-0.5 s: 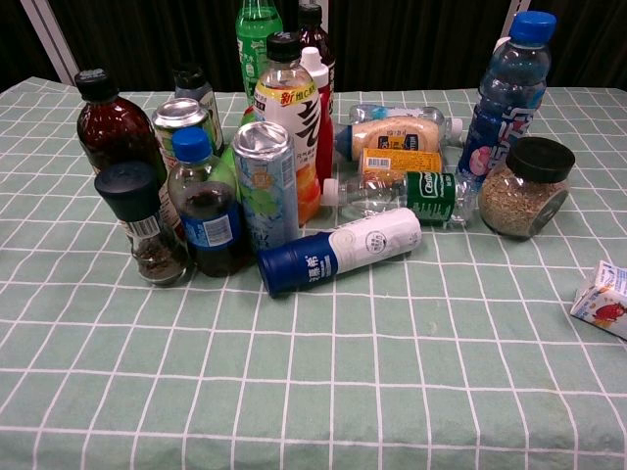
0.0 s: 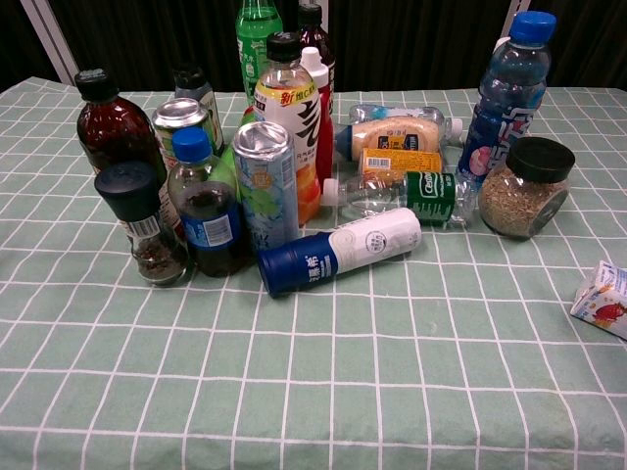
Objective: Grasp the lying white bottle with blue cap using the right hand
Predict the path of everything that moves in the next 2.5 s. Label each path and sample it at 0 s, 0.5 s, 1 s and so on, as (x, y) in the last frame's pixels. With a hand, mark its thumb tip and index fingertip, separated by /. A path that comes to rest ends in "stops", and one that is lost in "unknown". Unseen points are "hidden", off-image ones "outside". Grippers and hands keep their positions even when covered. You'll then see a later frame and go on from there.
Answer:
white bottle with blue cap: (340, 251) (340, 251) (340, 251) (334, 247) (316, 138) (269, 29)
clear water bottle with green label: (402, 197) (402, 197) (402, 199) (404, 204) (409, 213) (411, 213)
five-fingered robot hand: outside (535, 252)/(446, 142) (388, 271)/(310, 190) (364, 265)/(316, 211) (351, 172)/(312, 116) (316, 77)/(284, 15)

